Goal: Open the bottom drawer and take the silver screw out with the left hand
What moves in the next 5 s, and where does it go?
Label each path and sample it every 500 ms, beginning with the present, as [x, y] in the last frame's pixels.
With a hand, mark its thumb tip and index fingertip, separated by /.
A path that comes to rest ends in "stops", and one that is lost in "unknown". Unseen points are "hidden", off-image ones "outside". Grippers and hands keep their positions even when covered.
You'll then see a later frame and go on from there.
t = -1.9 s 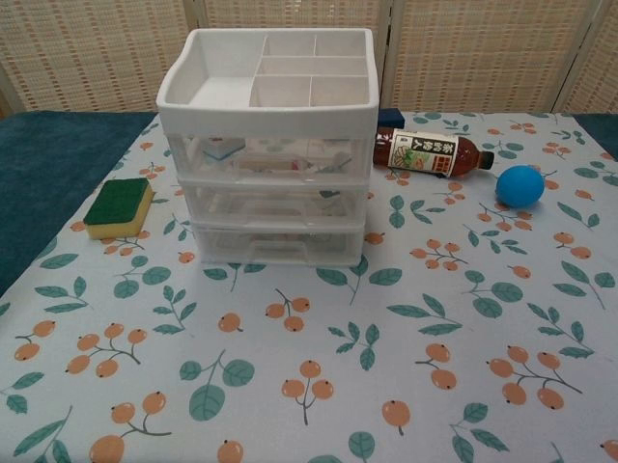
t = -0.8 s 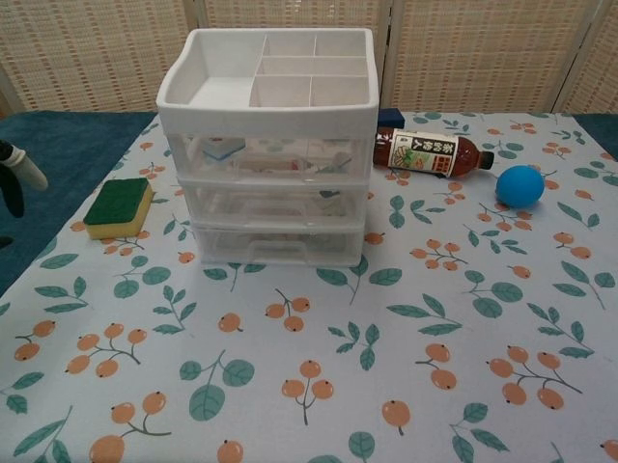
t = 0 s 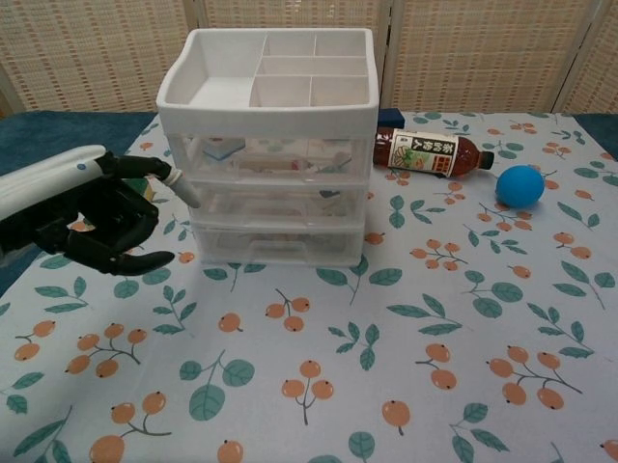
left robot hand: [174, 256]/[198, 205] [263, 293]/[285, 216] [315, 289]/[311, 220] [319, 272]/[303, 219] [318, 258]/[299, 215] [322, 248]/[302, 212] [323, 240]/[304, 211] [320, 231]/[306, 210] [318, 228]/[307, 210] [316, 233]/[306, 216] [312, 250]/[303, 228]

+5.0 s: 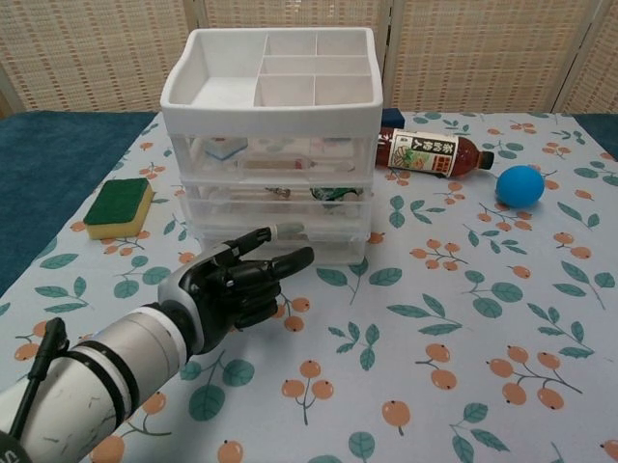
clear plastic drawer: [277, 211] [277, 211] [277, 211] [277, 211] [277, 211] [277, 211] [277, 211] [277, 212] [276, 216] [274, 228] [275, 237]
silver screw: [270, 190] [270, 190] [270, 190] [270, 190] [270, 190] [270, 190] [270, 190] [270, 190] [268, 193] [255, 208] [262, 210]
left robot hand: [312, 250]/[303, 228] [295, 261]/[280, 230] [272, 250]/[270, 230] [249, 238]/[252, 196] [245, 241]/[246, 187] [254, 245]/[255, 189] [261, 257]/[271, 196] [258, 266]/[276, 202] [258, 274]/[274, 215] [251, 288]/[269, 235] [249, 303]/[270, 254]

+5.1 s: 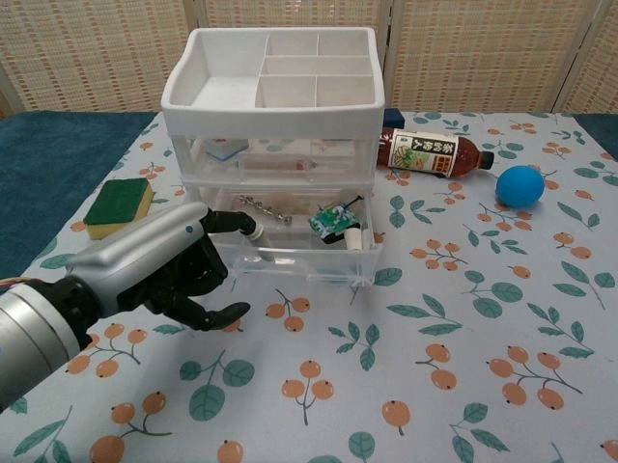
clear plastic drawer: [275, 238] [272, 248] [270, 255] stops
silver screw: [265, 209] [256, 222] [260, 223] [251, 231] stops
left robot hand: [249, 306]/[270, 258] [243, 316]/[267, 268] [242, 327]/[264, 277] [241, 329]/[267, 263] [226, 300]/[260, 223] [208, 250]/[244, 198] [211, 228]/[245, 192] [221, 228]/[255, 200] [240, 238]/[276, 213] [245, 248]/[284, 223] [244, 254]/[282, 230]

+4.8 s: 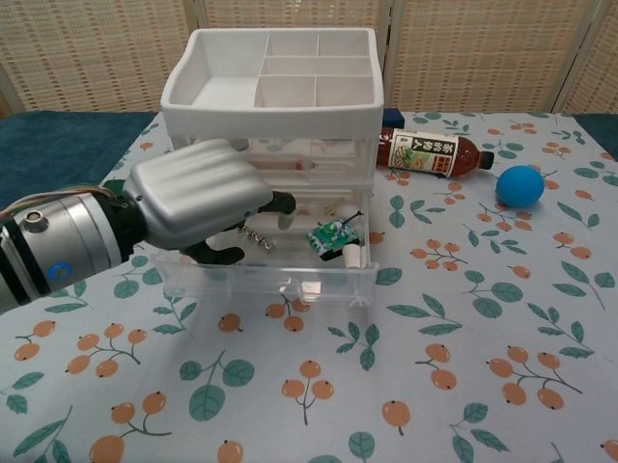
silver screw: [249, 233] [249, 233] [249, 233] [248, 233] [247, 235] [246, 238] [247, 242] [246, 235] [242, 226] [194, 205] [116, 201]
left robot hand: [243, 254]/[283, 229] [246, 255]/[281, 232] [245, 257]/[276, 236] [244, 257]/[270, 240] [246, 255]/[265, 241] [251, 254]/[263, 245] [255, 256]/[261, 249] [253, 251]/[258, 242] [245, 241]/[249, 230] [189, 217]/[189, 205] [110, 213]/[108, 201]

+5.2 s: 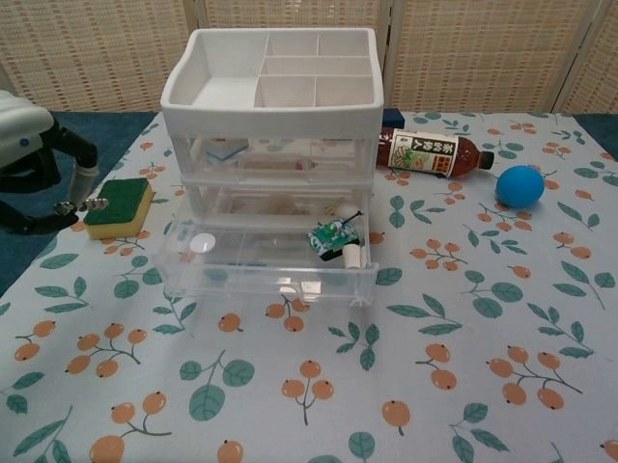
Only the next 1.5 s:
silver screw: [81, 205] [93, 275] [123, 300] [123, 300]
left robot hand: [77, 218]/[74, 206] [81, 281]/[89, 259] [77, 282]/[123, 220] outside

